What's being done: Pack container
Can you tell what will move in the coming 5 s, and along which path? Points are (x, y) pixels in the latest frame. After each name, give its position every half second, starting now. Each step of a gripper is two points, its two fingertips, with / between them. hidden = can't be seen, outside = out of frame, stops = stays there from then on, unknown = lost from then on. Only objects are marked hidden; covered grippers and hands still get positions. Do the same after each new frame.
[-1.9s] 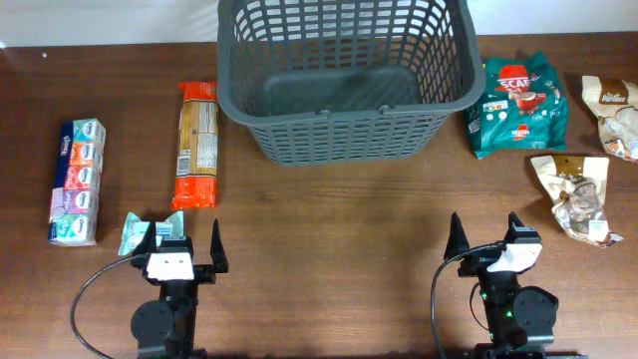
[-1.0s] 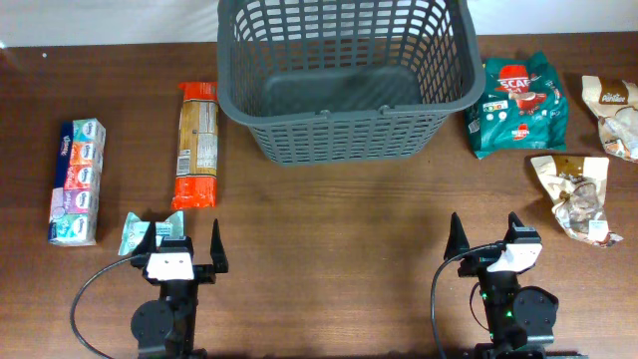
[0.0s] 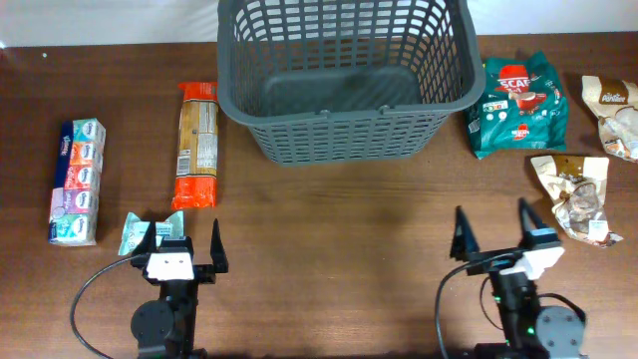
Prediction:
robot's right gripper: (461, 206)/(518, 198) (531, 74)/(607, 78) (560, 50)/outside (589, 34)/outside outside (576, 70)/(624, 97) (534, 93)/(571, 120) (549, 47)/(572, 85) (539, 44)/(551, 90) (536, 40)/(549, 85) (518, 58)/(519, 102)

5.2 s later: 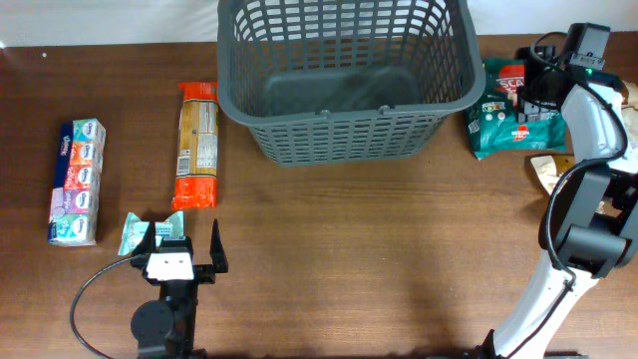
green Nescafe coffee bag: (517, 106) (517, 106) (517, 106) (517, 106) (517, 106) (517, 106) (517, 106) (517, 105) (517, 102) (517, 92) (526, 49)
robot's right gripper: (515, 61)/(514, 106) (524, 58)/(520, 104) (559, 63)/(557, 111) (537, 68)/(535, 113) (521, 72)/(521, 115) (522, 81)/(524, 124) (513, 83)/(517, 124) (509, 91)/(514, 130) (513, 106)/(513, 109) (511, 93)/(512, 96) (553, 31)/(554, 34)

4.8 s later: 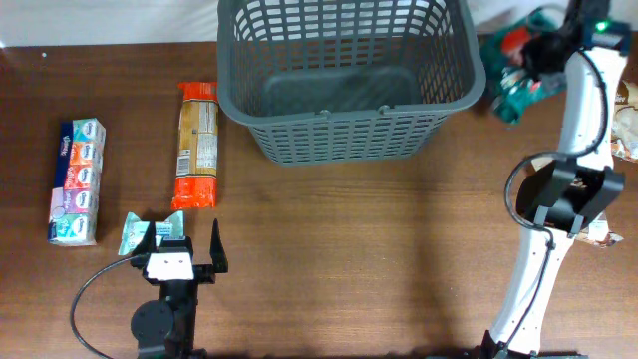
green Nescafe coffee bag: (524, 64) (528, 28) hidden hidden (411, 5) (404, 25) (398, 45) (388, 63) (378, 78) (372, 88) (372, 88)
robot's right gripper: (532, 61)/(533, 64) (554, 10)/(556, 13) outside outside outside (431, 30)/(434, 31) (405, 49)/(408, 49) (402, 73)/(405, 74) (389, 73)/(419, 75) (389, 45)/(437, 47) outside

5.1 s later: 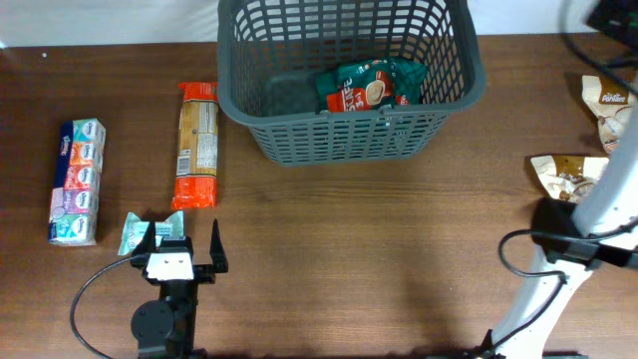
robot's right gripper: (622, 8)/outside outside outside (608, 141)/outside (600, 133)/(633, 173) (597, 156)/(631, 195) (596, 170)/(634, 209) (582, 192)/(624, 228) (561, 189)/(611, 211) (564, 186)/(615, 193) (559, 207)/(608, 211)

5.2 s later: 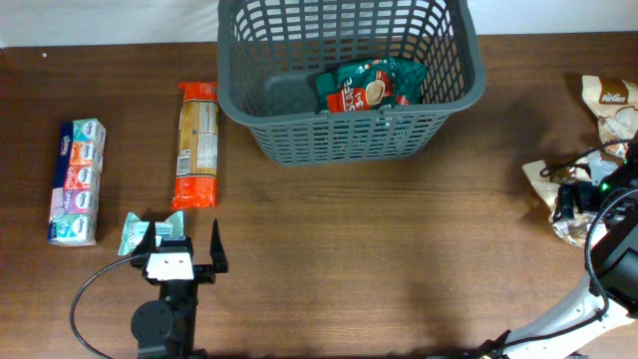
beige and brown snack pouch: (571, 200) (564, 209) (579, 194) (600, 118) hidden hidden (390, 24) (396, 44) (396, 59) (398, 68) (400, 69)
robot's right gripper: (557, 220)/(605, 226) (549, 224)/(586, 230) (574, 213)/(577, 214) (596, 133)/(599, 134) outside outside (389, 25)/(389, 25) (398, 63)/(398, 62) (393, 70)/(407, 68) (376, 64)/(420, 54) outside

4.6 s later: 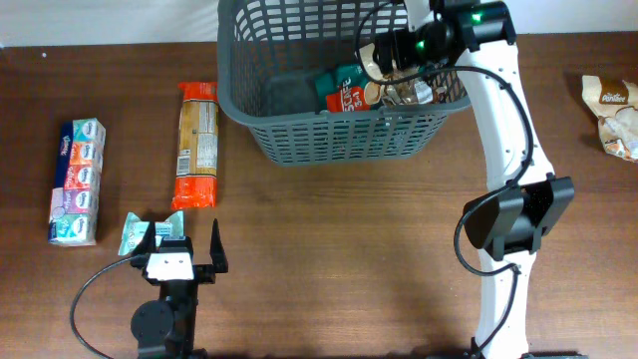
robot's right gripper: (376, 52)/(420, 41) outside (591, 13)/outside outside (625, 101)/outside (606, 138)/outside (591, 128)/outside (584, 138)/(634, 135) (602, 146)/outside (600, 143)/outside (595, 142)/outside

